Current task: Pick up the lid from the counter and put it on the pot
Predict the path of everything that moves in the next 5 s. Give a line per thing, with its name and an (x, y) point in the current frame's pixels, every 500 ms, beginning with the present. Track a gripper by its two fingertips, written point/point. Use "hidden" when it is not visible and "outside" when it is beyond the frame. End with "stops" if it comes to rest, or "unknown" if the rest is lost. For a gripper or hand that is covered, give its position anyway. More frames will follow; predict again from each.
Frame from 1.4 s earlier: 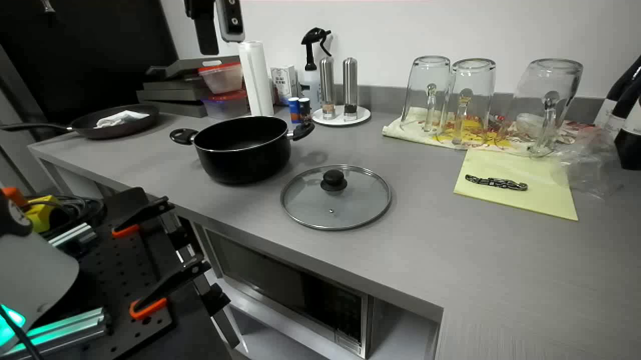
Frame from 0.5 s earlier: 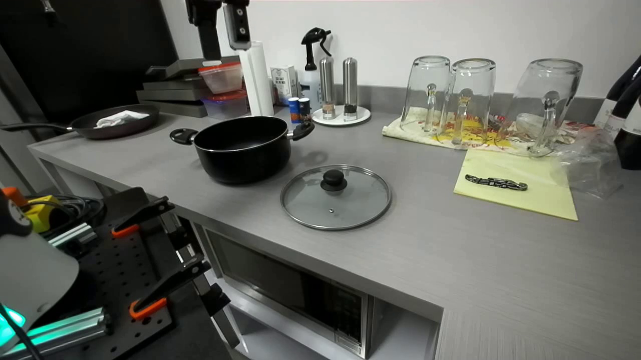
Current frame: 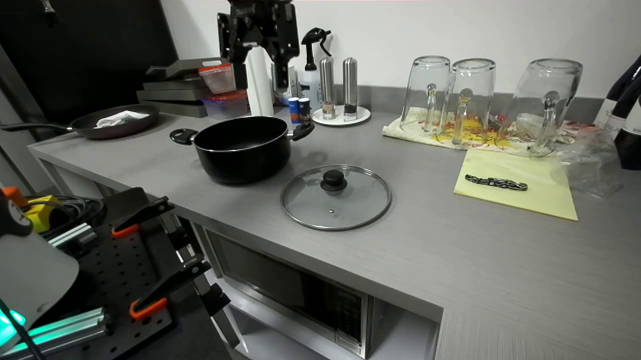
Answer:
glass lid with black knob: (335, 196) (335, 196) (335, 196) (335, 196) (335, 196) (335, 196) (335, 196) (335, 196) (338, 195) (343, 185) (346, 148)
gripper: (282, 94)/(246, 92) (309, 129)/(272, 118) (334, 157)/(299, 143) (350, 171)/(316, 157) (351, 174)/(317, 162) (353, 179)/(319, 167) (352, 185)/(319, 172) (347, 187)/(321, 176) (345, 184)/(327, 177) (350, 174)/(331, 167) (352, 133)/(331, 129)

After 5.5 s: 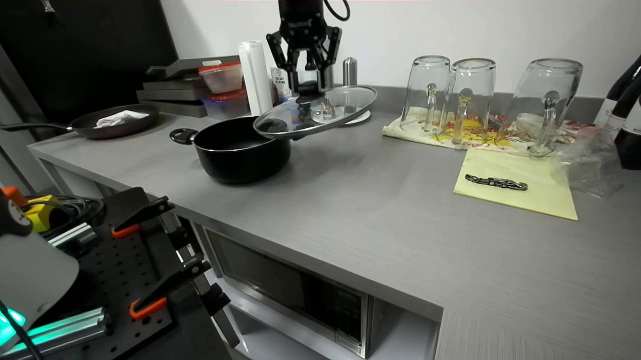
glass lid with black knob: (314, 111) (282, 104) (266, 111) (257, 119) (249, 124) (242, 129) stops
gripper: (322, 92)/(299, 94) (289, 86)/(268, 89) (273, 95)/(254, 97) (265, 104)/(246, 105) (257, 112)/(239, 113) (251, 113)/(233, 115) (248, 113)/(230, 114) (248, 115)/(230, 116) (250, 117)/(232, 118) stops

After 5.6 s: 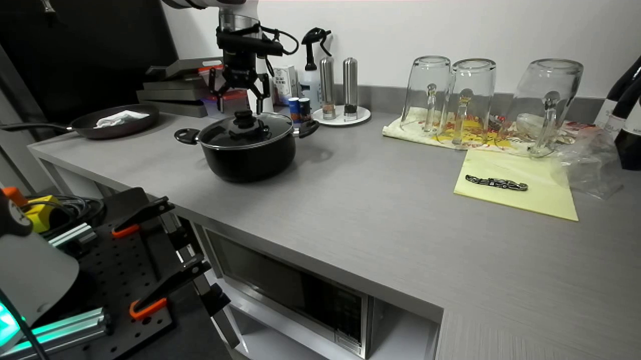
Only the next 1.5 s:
gripper: (258, 114)/(225, 114) (262, 110)/(229, 110) (270, 91)/(235, 93) (269, 81)/(232, 82)

